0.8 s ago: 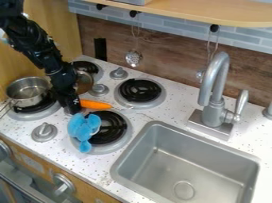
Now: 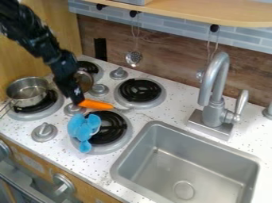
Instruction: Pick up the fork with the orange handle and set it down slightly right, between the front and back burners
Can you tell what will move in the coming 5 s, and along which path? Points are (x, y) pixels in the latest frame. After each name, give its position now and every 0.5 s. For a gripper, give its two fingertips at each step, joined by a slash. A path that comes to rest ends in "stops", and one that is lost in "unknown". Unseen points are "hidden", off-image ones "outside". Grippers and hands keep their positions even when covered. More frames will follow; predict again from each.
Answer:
fork with orange handle: (103, 106) (103, 106) (103, 106) (103, 106) (103, 106) (104, 106) (104, 106) (105, 107) (106, 105) (109, 95) (117, 89)
black robot gripper: (79, 103)/(77, 98) (75, 105)/(75, 97) (68, 106)/(74, 93) (75, 109)/(80, 93) (81, 110)/(86, 94) (84, 110)/(88, 96) (84, 108)/(89, 99) (83, 107)/(89, 97) (84, 102)/(91, 92) (88, 90)/(95, 80) (96, 83)/(103, 74)

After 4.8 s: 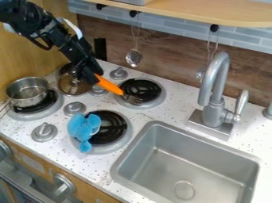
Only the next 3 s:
fork with orange handle: (115, 89) (120, 89) (124, 90) (124, 96) (122, 106) stops
black robot gripper: (94, 83)/(101, 73) (99, 84)/(106, 74) (103, 85)/(110, 75) (102, 93)/(109, 83) (98, 107)/(104, 95) (93, 108)/(99, 93) (91, 109)/(96, 92)

